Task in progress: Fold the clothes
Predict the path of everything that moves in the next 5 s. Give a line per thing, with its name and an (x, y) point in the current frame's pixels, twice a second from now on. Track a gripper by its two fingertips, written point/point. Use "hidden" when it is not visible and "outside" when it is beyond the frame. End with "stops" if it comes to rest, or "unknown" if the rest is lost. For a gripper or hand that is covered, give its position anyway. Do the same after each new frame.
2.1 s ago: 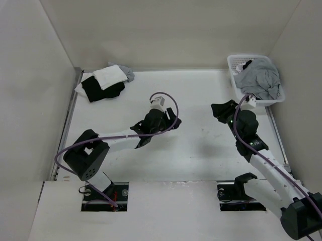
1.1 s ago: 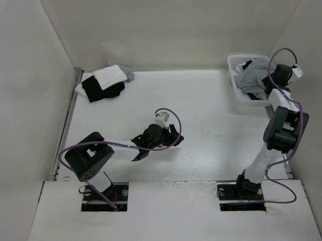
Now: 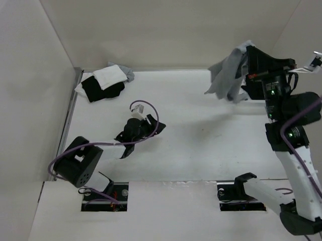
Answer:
gray tank top: (230, 74) (180, 125) (180, 122) (180, 122) (180, 122) (180, 119) (179, 123) (171, 140) (164, 132) (162, 129) (162, 129)
robot's left gripper: (159, 126)/(165, 125) (132, 121)/(137, 117) (150, 138)/(155, 137) (155, 157)/(164, 158) (163, 157)/(170, 158) (167, 158)/(169, 158) (163, 117)/(164, 118) (132, 65)/(134, 65) (145, 64)/(148, 63) (136, 87)/(144, 84) (116, 130)/(123, 125)
robot's right gripper: (250, 44)/(250, 44) (190, 67)/(190, 67) (196, 90)/(196, 90) (193, 151)/(198, 152) (191, 168)/(199, 168) (190, 163)/(191, 163) (202, 126)/(202, 126) (217, 78)/(217, 78) (201, 57)/(201, 57) (192, 91)/(194, 92) (195, 139)/(201, 140)

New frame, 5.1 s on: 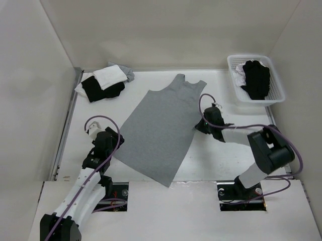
gray tank top: (162, 129) (162, 129) (163, 127) (166, 125) (174, 121) (181, 117) (183, 116) (183, 116) (182, 117) (179, 119) (177, 121)
robot's left gripper: (113, 142)/(120, 135) (115, 143)/(123, 137) (122, 141)/(129, 136) (122, 141)/(130, 136) (144, 147)/(153, 145) (154, 145)/(156, 144) (138, 147)/(146, 144) (148, 155)/(153, 153) (149, 152)/(150, 152) (133, 147)/(134, 147) (133, 145)/(134, 145)
robot's right gripper: (197, 126)/(197, 126) (206, 96)/(208, 97) (195, 123)/(196, 124) (207, 89)/(208, 91) (204, 111)/(207, 113) (192, 121)/(196, 122) (192, 126)/(193, 126) (195, 126)/(196, 126) (200, 126)/(202, 128) (201, 144)/(205, 146) (201, 164)/(205, 166)

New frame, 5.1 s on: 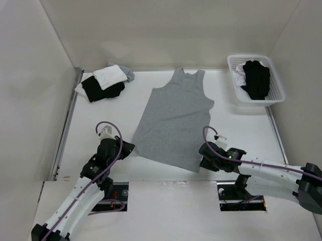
gray tank top: (176, 121) (176, 123) (175, 131) (173, 133) (177, 119) (179, 115) (181, 113) (181, 113) (180, 114) (177, 114) (173, 118)
robot's left gripper: (133, 145)/(134, 145) (135, 144)/(136, 143) (124, 139)/(125, 139) (125, 126)/(125, 125) (152, 73)/(153, 72) (142, 101)/(145, 99) (138, 119)/(142, 116) (141, 117)/(142, 117) (139, 119)/(140, 118) (135, 122)/(136, 121) (132, 116)/(133, 115)
robot's right gripper: (201, 164)/(205, 166) (196, 171)/(197, 171) (191, 193)/(191, 193) (200, 154)/(200, 154) (218, 104)/(218, 104) (213, 107)/(213, 107) (201, 134)/(204, 136) (204, 138)/(207, 141) (203, 142)/(205, 144) (198, 142)/(200, 143) (202, 134)/(202, 134)

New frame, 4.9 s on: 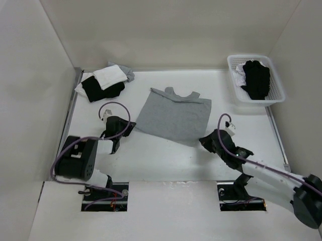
gray tank top: (175, 116) (168, 133) (169, 137) (167, 122) (167, 118) (167, 122) (171, 122) (188, 122) (184, 122) stops
robot's left gripper: (134, 123)/(135, 122) (104, 99)/(104, 99) (124, 107)/(124, 106) (132, 90)/(133, 90) (128, 112)/(129, 111) (125, 130)/(128, 127) (128, 130)/(131, 127) (144, 131)/(148, 129) (137, 129)/(140, 127) (133, 130)/(137, 127) (152, 130)/(157, 128)
robot's right gripper: (200, 139)/(200, 139) (222, 119)/(222, 119) (211, 107)/(211, 107) (200, 89)/(200, 89) (202, 118)/(202, 118) (202, 130)/(206, 133) (198, 125)/(198, 125) (215, 108)/(215, 108) (175, 111)/(176, 111) (156, 124)/(160, 123) (203, 136)/(203, 136)

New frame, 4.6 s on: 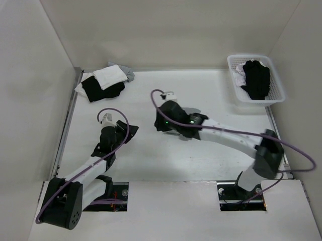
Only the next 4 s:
robot's left gripper: (133, 130)/(137, 127) (152, 130)/(157, 128) (162, 111)/(167, 109) (166, 108)/(170, 106) (168, 108)/(170, 107) (168, 107)/(169, 107) (164, 103)/(167, 101) (147, 115)/(153, 111) (141, 124)/(149, 120)
robot's right gripper: (156, 124)/(160, 123) (203, 136)/(203, 136) (178, 127)/(181, 127) (169, 129)/(172, 129) (165, 127)/(169, 127) (165, 127)/(165, 127) (166, 134)/(167, 134) (198, 106)/(198, 106) (216, 119)/(220, 122)

